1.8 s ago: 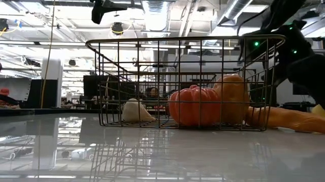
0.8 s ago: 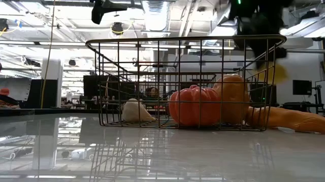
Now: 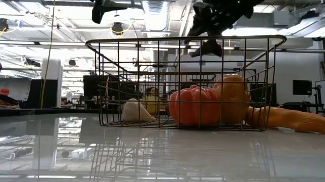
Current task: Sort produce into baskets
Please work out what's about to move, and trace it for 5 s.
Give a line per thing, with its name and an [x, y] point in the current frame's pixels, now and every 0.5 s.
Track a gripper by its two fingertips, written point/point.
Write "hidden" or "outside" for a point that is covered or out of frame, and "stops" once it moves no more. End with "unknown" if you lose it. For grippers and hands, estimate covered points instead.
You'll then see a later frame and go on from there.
yellow pear: [152, 103] [161, 108] stops
yellow lemon: hidden hidden hidden hidden [302, 93] [229, 62] [179, 78] [153, 107] stops
long orange sweet potato: [287, 119] [287, 119] [287, 119] [287, 119] [287, 119] [287, 119] [287, 119] [287, 119] [288, 119] [289, 111] [290, 103]
yellow-orange bell pepper: [231, 100] [231, 100] [231, 100] [231, 100] [231, 100] [231, 100] [231, 100] [231, 100] [231, 100] [228, 102] [225, 105]
robot's right gripper: [185, 42]/[192, 56] [285, 30]/[266, 49] outside/[311, 94] outside [313, 87]/[294, 86] [228, 57]/[227, 55] [193, 44]/[199, 47] [231, 39]/[235, 49] [282, 73]/[280, 87] [287, 109]/[286, 117] [299, 124]/[294, 124]

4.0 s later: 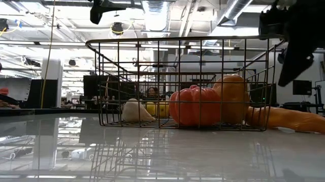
long orange sweet potato: [287, 119] [289, 112] [290, 104] [281, 87] [236, 36] [193, 42] [169, 102] [169, 110] stops
yellow-orange bell pepper: [231, 100] [228, 102] [226, 105] [224, 107] stops
robot's left gripper: [126, 8]/outside [126, 8]/outside [126, 8]/outside [126, 8]/outside [126, 8]/outside [126, 7]/outside [126, 6]/outside [126, 6]/outside outside [122, 8]/outside [122, 8]/outside
robot's right gripper: [281, 72]/[279, 85] [286, 106]/[287, 115] [297, 124]/[292, 124] [300, 94]/[300, 95] [243, 49]/[246, 55] [204, 1]/[203, 14] [218, 33]/[221, 50] [232, 78]/[243, 84] [228, 85]/[240, 91] [233, 98]/[240, 96] [245, 115]/[249, 112]

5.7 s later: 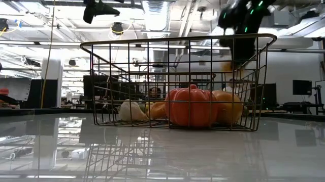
round orange: [233, 66] [209, 36] [189, 20] [185, 65] [175, 96] hidden hidden hidden hidden hidden hidden
robot's right gripper: [232, 71]/[237, 75] [210, 25]/[213, 40] [184, 18]/[189, 34] [179, 56]/[188, 67] [200, 71]/[213, 78] [219, 81]/[232, 83] [219, 101]/[234, 104] [218, 107]/[230, 108] [210, 73]/[218, 79] [189, 49]/[193, 55] [189, 52]/[195, 61]

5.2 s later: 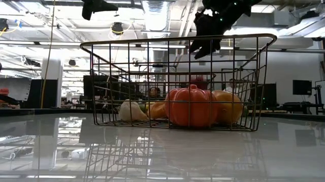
gold wire basket: [178, 82] [178, 82] [178, 82] [178, 82] [178, 82] [178, 82] [178, 82] [173, 82] [167, 82] [161, 81] [154, 80]
long orange sweet potato: [169, 110] [169, 110] [169, 110] [169, 110] [169, 110] [169, 110] [169, 110] [165, 110] [160, 110] [155, 110] [148, 110]
red apple: [199, 84] [196, 91] [195, 95] stops
dark green avocado: [241, 111] [241, 111] [241, 111] hidden hidden hidden [159, 95] hidden hidden hidden hidden
red ribbed tomato: [191, 107] [191, 107] [191, 107] [191, 107] [191, 107] [191, 107] [191, 107] [188, 107] [183, 107] [178, 107] [172, 107]
yellow-orange bell pepper: [224, 107] [224, 107] [224, 107] [224, 107] [224, 107] [224, 107] [224, 107] [220, 107] [215, 107] [211, 107] [206, 107]
white garlic bulb: [132, 111] [132, 111] [132, 111] [132, 111] [132, 111] [132, 111] [132, 111] [127, 111] [121, 111] [116, 111] [110, 111]
robot's right gripper: [189, 52]/[196, 59] [225, 79]/[238, 80] [234, 107]/[250, 106] [238, 114]/[250, 114] [229, 92]/[236, 93] [189, 43]/[193, 49] [178, 46]/[184, 59] [218, 59]/[225, 69] [219, 94]/[233, 103] [214, 99]/[226, 110] [221, 108]/[234, 114]

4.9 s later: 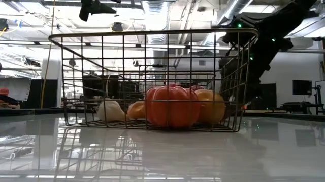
gold wire basket: [154, 80] [151, 80] [151, 80] [151, 80] [151, 80] [151, 80] [151, 80] [138, 80] stops
long orange sweet potato: [149, 110] [146, 110] [146, 110] [146, 110] [146, 110] [146, 110] [146, 110] [136, 110] stops
red chili pepper: [219, 114] [220, 114] [220, 114] [220, 114] [221, 115] [225, 114] [224, 115] [221, 115] [219, 115] [213, 109] [210, 76]
red ribbed tomato: [172, 107] [171, 107] [171, 107] [171, 107] [171, 107] [171, 107] [171, 107] [160, 106] [160, 106] [160, 106] [155, 106]
yellow-orange bell pepper: [207, 107] [204, 107] [204, 107] [204, 107] [204, 107] [204, 107] [204, 107] [193, 106] stops
white garlic bulb: [111, 111] [107, 111] [107, 111] [107, 111] [107, 111] [107, 111] [107, 111] [96, 111] stops
robot's left gripper: [116, 12]/[121, 3] [116, 10]/[120, 1] [113, 8]/outside [112, 12]/[117, 3] [111, 12]/[116, 4] [111, 12]/[116, 4] [111, 12]/[116, 4] [113, 10]/[117, 1] [113, 10]/[117, 1] [113, 10]/[117, 1] [108, 5]/outside
robot's right gripper: [217, 103]/[230, 111] [228, 110]/[240, 114] [222, 98]/[229, 102] [220, 94]/[224, 98] [229, 108]/[232, 116] [238, 94]/[237, 100] [229, 97]/[229, 102] [213, 99]/[218, 104] [219, 116]/[226, 115] [213, 120]/[216, 120] [236, 89]/[237, 92]

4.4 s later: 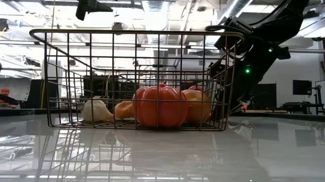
gold wire basket: [138, 80] [136, 79] [134, 78] [133, 77] [133, 77] [127, 73] [126, 69] [126, 68] [126, 68] [116, 65] [93, 64]
red chili pepper: [213, 115] [210, 82] [207, 49] [196, 43] [173, 77] [164, 83] [156, 80] [154, 80] [154, 80] [145, 78] [113, 75]
red ribbed tomato: [160, 106] [156, 106] [152, 106] [149, 106] [148, 106] [138, 106] [122, 105] [118, 105] [118, 105] [105, 104] [61, 103]
yellow-orange bell pepper: [193, 106] [193, 106] [193, 107] [193, 107] [191, 106] [187, 106] [182, 105] [181, 105] [181, 105] [172, 105] [143, 104]
robot's left gripper: [113, 10]/[117, 1] [109, 6]/outside [109, 6]/outside [106, 0]/outside outside outside outside outside outside outside outside
robot's right gripper: [212, 120]/[216, 120] [229, 99]/[230, 101] [257, 39]/[256, 48] [200, 34]/[201, 50] [201, 53]/[208, 63] [199, 72]/[203, 76] [192, 61]/[193, 68] [188, 60]/[190, 68] [192, 69]/[190, 73] [172, 74]/[169, 78] [149, 65]/[146, 70]

